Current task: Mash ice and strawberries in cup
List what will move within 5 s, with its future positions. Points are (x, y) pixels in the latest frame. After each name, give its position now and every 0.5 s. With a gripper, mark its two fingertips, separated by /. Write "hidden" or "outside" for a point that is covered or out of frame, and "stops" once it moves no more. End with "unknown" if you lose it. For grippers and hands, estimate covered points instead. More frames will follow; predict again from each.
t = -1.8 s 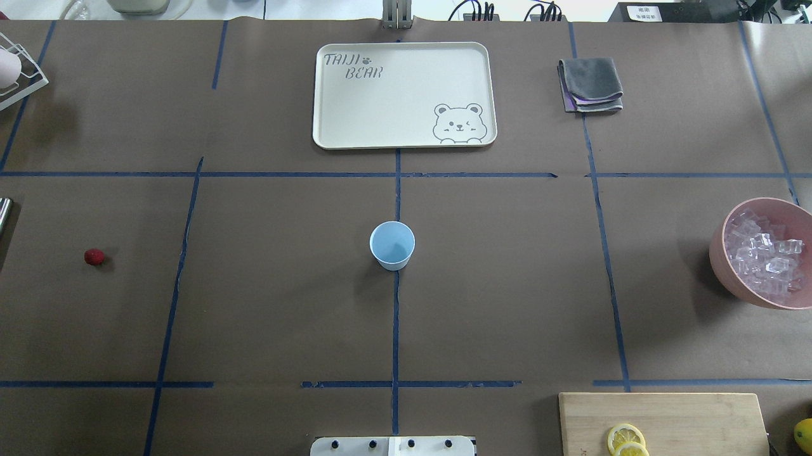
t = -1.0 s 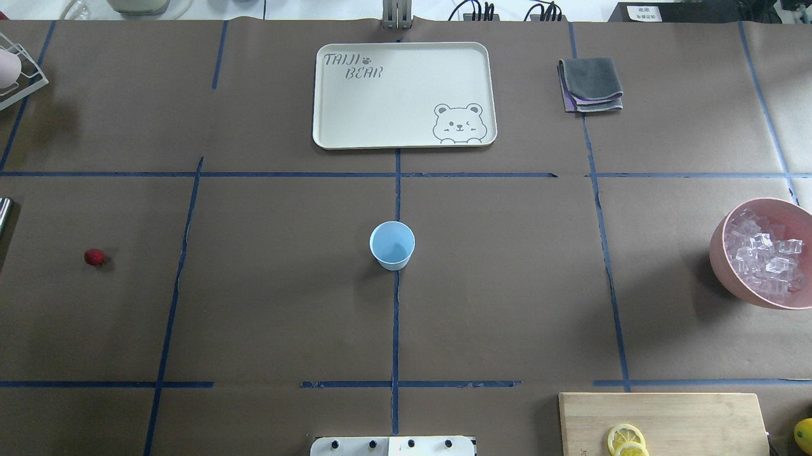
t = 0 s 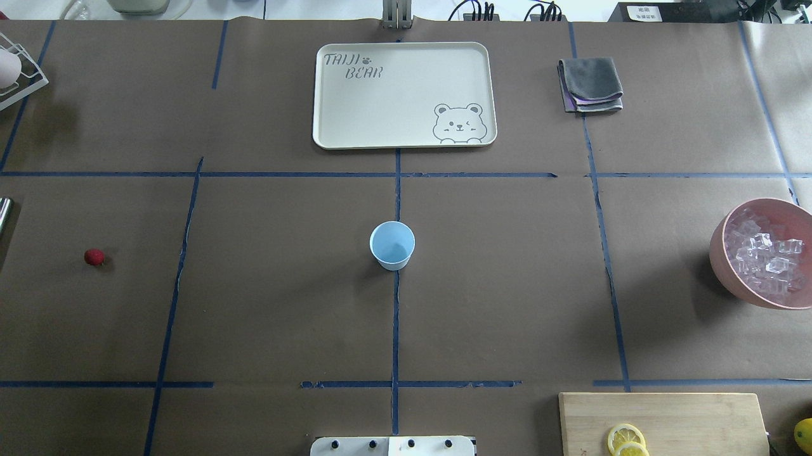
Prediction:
robot's right gripper: outside (805, 231)/outside (780, 257)/outside (779, 268)/outside (772, 274)/(811, 274) (767, 272)/(807, 271) (761, 269)/(799, 268) (760, 270)/(796, 269) (764, 272)/(792, 271) (773, 271)/(787, 271) (784, 268)/(798, 267)

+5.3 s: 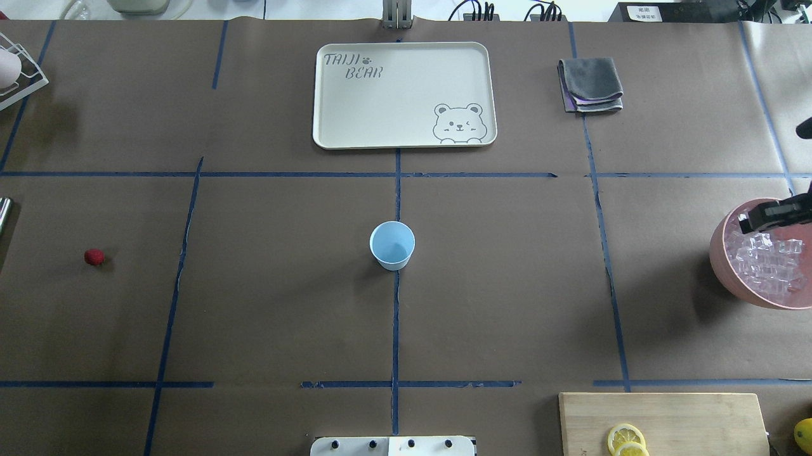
clear ice cube: (743, 224) (613, 171) (469, 186) (422, 205) (406, 223) (390, 241) (389, 246) (389, 250) stops
robot's right gripper: (745, 230)/(758, 229) (612, 172)/(625, 169) (464, 187)/(477, 185) (371, 222)/(385, 220) (372, 236)/(385, 235) (384, 242)/(397, 241) (382, 246)/(401, 246) (366, 238)/(415, 240) (449, 200)/(505, 205) (585, 178)/(644, 177) (718, 188)/(773, 182)

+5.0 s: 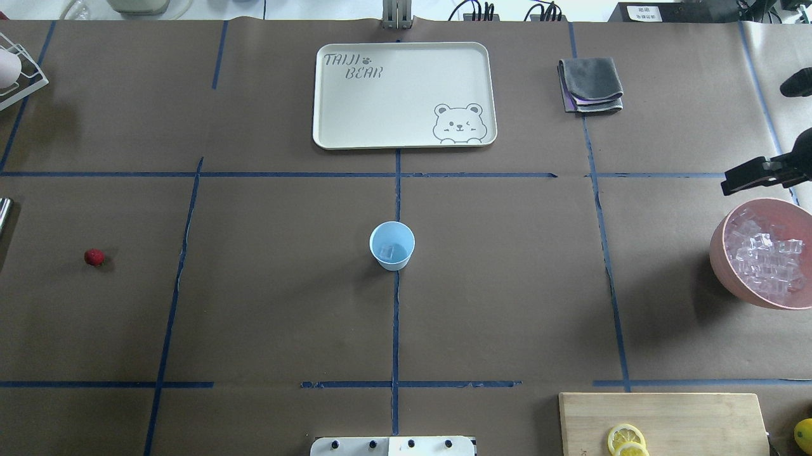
clear ice cube: (789, 247) (789, 247) (789, 247) (789, 247) (789, 247) (789, 247) (789, 248) (786, 250) (786, 249) (789, 247) (757, 212)
robot's right gripper: (724, 190)/(779, 184) (770, 213)/outside (778, 231)/outside (785, 240)/outside (786, 241)/outside (784, 242)/outside (780, 246)/(809, 245) (777, 251)/(805, 250) (778, 247)/(790, 247) (786, 245)/(798, 244) (787, 228)/(799, 227)

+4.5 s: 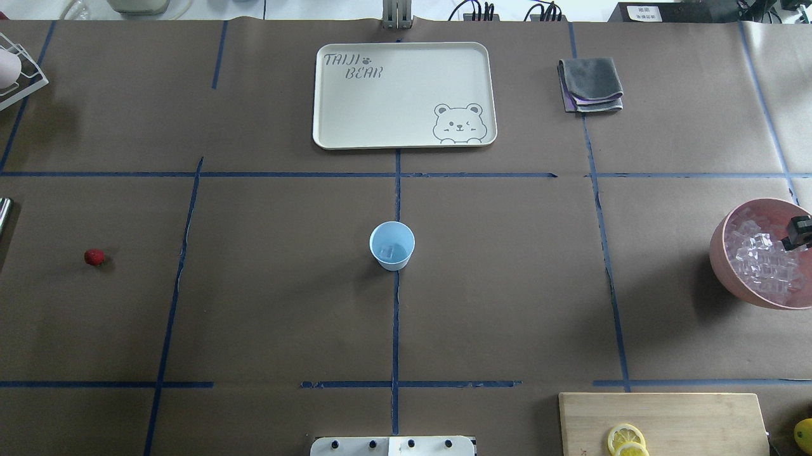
clear ice cube: (790, 248) (758, 214) (685, 189) (525, 188) (420, 230) (392, 250) (391, 248) (391, 246) (399, 251) stops
robot's right gripper: (785, 245)/(797, 244) (789, 230)/(801, 229) (684, 179)/(695, 178) (515, 184)/(527, 185) (408, 227)/(421, 227) (387, 248)/(399, 247) (386, 242)/(398, 241) (383, 239)/(396, 238) (372, 239)/(407, 236) (369, 232)/(422, 228) (466, 222)/(521, 221)

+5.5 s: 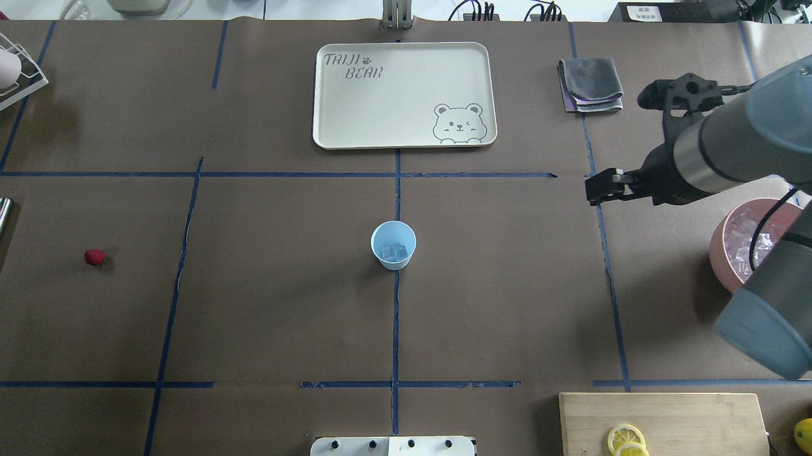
clear ice cube: (751, 248) (751, 248) (751, 248) (751, 248) (751, 248) (751, 248) (751, 248) (751, 248) (751, 248) (753, 245) (736, 228)
robot's right gripper: (594, 200)/(651, 199) (702, 204)/(754, 199) (748, 219)/(796, 212) (757, 232)/(804, 224) (760, 239)/(801, 230) (752, 246)/(785, 237) (743, 244)/(773, 236) (744, 245)/(773, 238) (745, 245)/(766, 239) (748, 241)/(758, 238) (732, 225)/(742, 222)

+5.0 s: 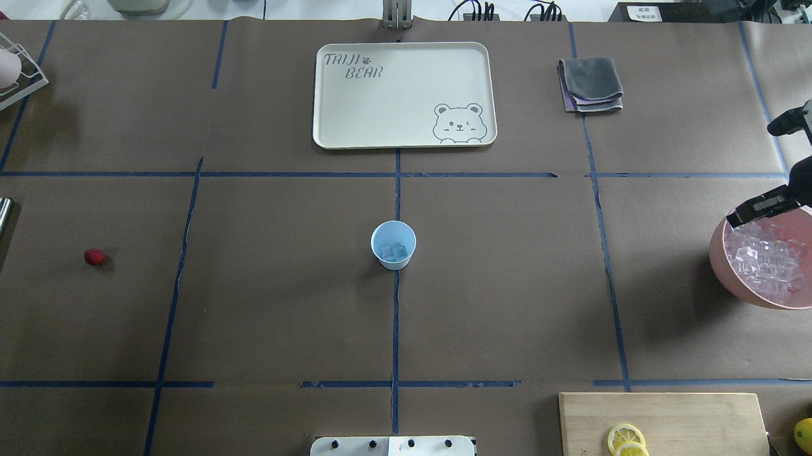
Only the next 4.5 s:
clear ice cube: (735, 227) (602, 200) (458, 216) (403, 233) (393, 241) stops
robot's left gripper: outside outside outside outside outside outside outside outside (3, 233)/(50, 228) (55, 259)/(103, 253)
robot's right gripper: (726, 221)/(736, 218) (591, 193)/(602, 191) (445, 215)/(457, 214) (393, 230)/(405, 230) (385, 234)/(397, 233) (366, 231)/(408, 229) (381, 206)/(434, 204) (476, 144)/(530, 141) (593, 117)/(645, 107) (665, 115)/(715, 102)

